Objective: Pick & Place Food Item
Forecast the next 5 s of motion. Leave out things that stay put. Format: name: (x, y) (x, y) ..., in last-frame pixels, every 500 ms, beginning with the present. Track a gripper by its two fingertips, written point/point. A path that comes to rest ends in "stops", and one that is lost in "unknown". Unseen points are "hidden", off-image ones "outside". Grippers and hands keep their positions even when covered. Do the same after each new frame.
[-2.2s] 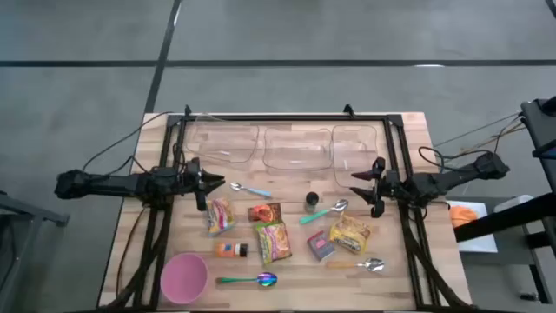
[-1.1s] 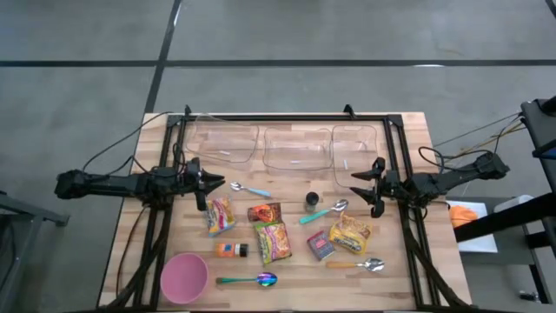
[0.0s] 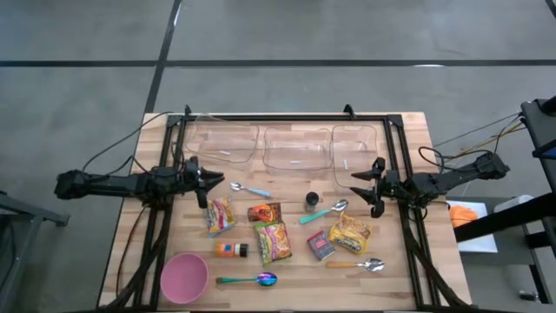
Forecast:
robot's left gripper: (223, 173)/(225, 177) (224, 174)/(225, 176) (221, 166)/(220, 167) (224, 162)/(225, 164) (230, 165)/(232, 168) (226, 169)/(227, 172) (225, 170)/(227, 173) stops
robot's right gripper: (350, 188)/(351, 176) (350, 188)/(351, 176) (350, 188)/(351, 176) (376, 166)/(370, 159) (379, 164)/(371, 158) (352, 178)/(355, 169) (328, 201)/(330, 189) (310, 214)/(314, 194) (308, 210)/(315, 191) stops

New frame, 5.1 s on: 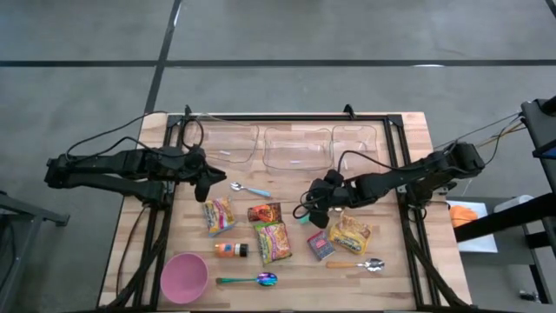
spice jar with black cap: (311, 203) (311, 203) (309, 199) (326, 173) (342, 147) hidden hidden hidden hidden (341, 143) (341, 143)
robot's right gripper: (307, 207)/(313, 191) (308, 203)/(312, 193) (304, 201)/(308, 191) (320, 170)/(326, 161) (345, 143)/(352, 136) (340, 133)/(347, 128) (337, 139)/(344, 134) (337, 141)/(345, 135) (335, 143)/(346, 134) (337, 141)/(350, 132) (351, 158)/(364, 148)

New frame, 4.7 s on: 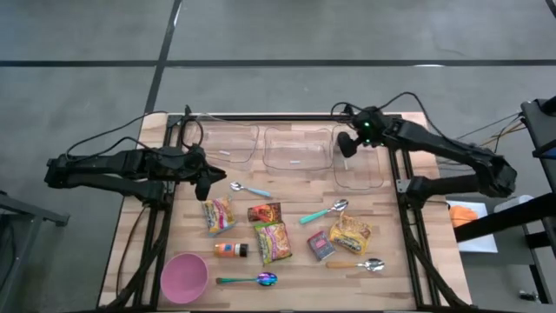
yellow instant noodle packet: (350, 233) (350, 233) (350, 233) (350, 233) (350, 233) (350, 233) (347, 231) (343, 224) (338, 210) (333, 178) (323, 154)
robot's left gripper: (225, 173)/(227, 176) (226, 172)/(227, 176) (240, 172)/(241, 177) stops
robot's right gripper: (341, 140)/(354, 130) (351, 171)/(365, 163) (355, 202)/(372, 198) (345, 225)/(359, 215) (334, 222)/(350, 215) (337, 222)/(343, 219) (337, 223)/(338, 223) (335, 218)/(335, 218) (333, 199)/(333, 199) (329, 160)/(329, 160) (320, 138)/(320, 138)

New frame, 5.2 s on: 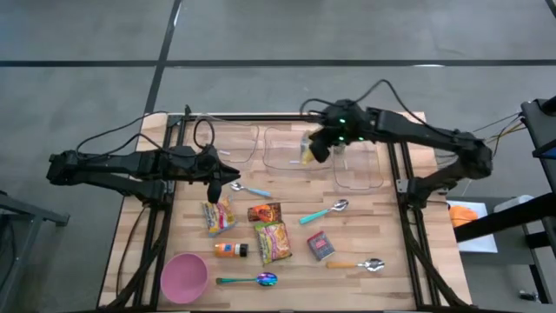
yellow instant noodle packet: (317, 148) (312, 147) (312, 154) (313, 156) (313, 156) (313, 156) (313, 157) (311, 159) (307, 160) stops
robot's right gripper: (309, 137)/(309, 137) (307, 139)/(307, 139) (308, 147)/(308, 147) (306, 152)/(306, 152) (304, 151)/(304, 151) (303, 153)/(304, 152) (301, 158)/(305, 149) (302, 149)/(309, 138) (322, 171)/(325, 157) (331, 182)/(337, 170) (339, 175)/(346, 163)

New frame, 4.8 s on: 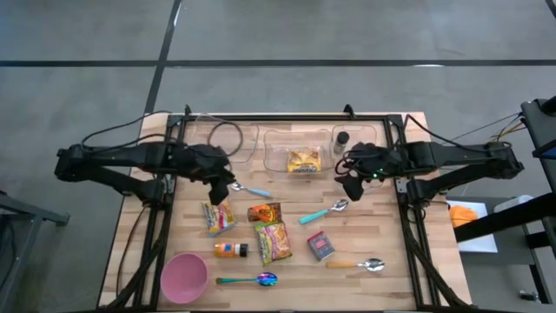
spoon with light blue handle: (250, 190) (250, 190) (250, 190) hidden hidden (250, 190) (250, 190) (249, 190) (248, 190) (247, 186) (241, 161)
robot's left gripper: (235, 177)/(237, 181) (245, 183)/(245, 188) (247, 182)/(246, 197) (250, 185)/(248, 200) (254, 188)/(251, 201) (254, 185)/(253, 194) (256, 188)/(255, 198) (255, 192)/(254, 200) (253, 194)/(252, 196) (256, 189)/(256, 191) (248, 151)/(248, 153)
robot's right gripper: (335, 179)/(342, 167) (350, 172)/(356, 161) (357, 171)/(362, 159) stops

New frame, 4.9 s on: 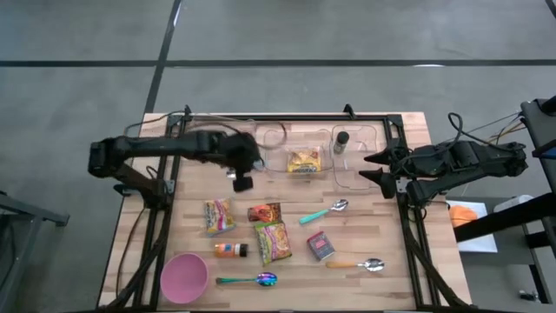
spoon with light blue handle: (245, 169) (227, 129) (227, 142) (227, 148) (228, 153) (228, 159) (227, 160) (226, 162) (223, 166) stops
clear plastic container: (221, 136) (221, 136) (221, 137) (220, 142) (219, 146) (219, 150) stops
robot's left gripper: (252, 163)/(253, 165) (232, 124)/(233, 125) (232, 141)/(233, 143) (237, 152)/(238, 154) (235, 158)/(235, 159) (234, 159)/(234, 160) (235, 161)/(235, 162) (232, 163)/(232, 164) (227, 168)/(227, 169) stops

